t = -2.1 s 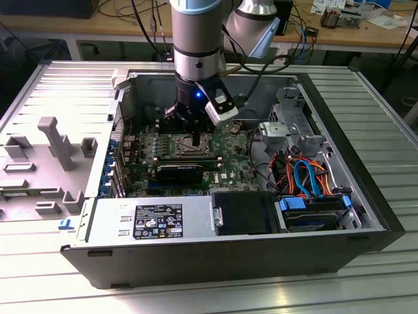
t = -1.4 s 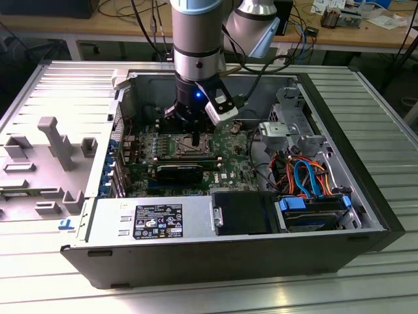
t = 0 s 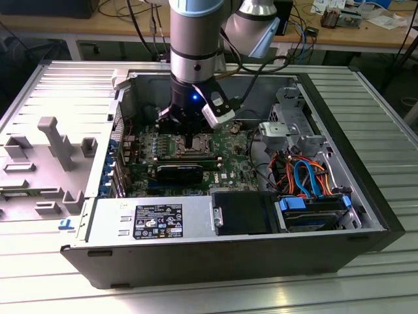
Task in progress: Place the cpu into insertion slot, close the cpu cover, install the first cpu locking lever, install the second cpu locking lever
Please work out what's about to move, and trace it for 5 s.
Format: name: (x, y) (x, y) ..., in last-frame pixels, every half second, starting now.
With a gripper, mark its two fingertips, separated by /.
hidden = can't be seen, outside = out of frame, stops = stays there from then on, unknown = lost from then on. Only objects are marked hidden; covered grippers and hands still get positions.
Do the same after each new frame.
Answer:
gripper: (189, 145)/(189, 145) (186, 146)/(186, 146) (185, 147)/(185, 147) (186, 147)/(186, 147) (186, 147)/(186, 147) (186, 148)/(185, 148) (184, 148)/(184, 148) (183, 150)/(183, 150) (182, 151)/(181, 151) (180, 153)/(179, 153) (177, 154)/(177, 154)

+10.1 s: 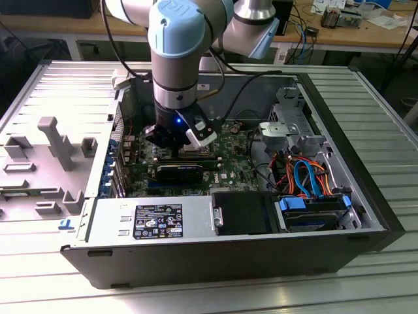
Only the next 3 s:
gripper: (175, 154)/(175, 154) (175, 155)/(175, 155) (175, 154)/(175, 154) (175, 152)/(175, 152) (175, 144)/(175, 144) stops

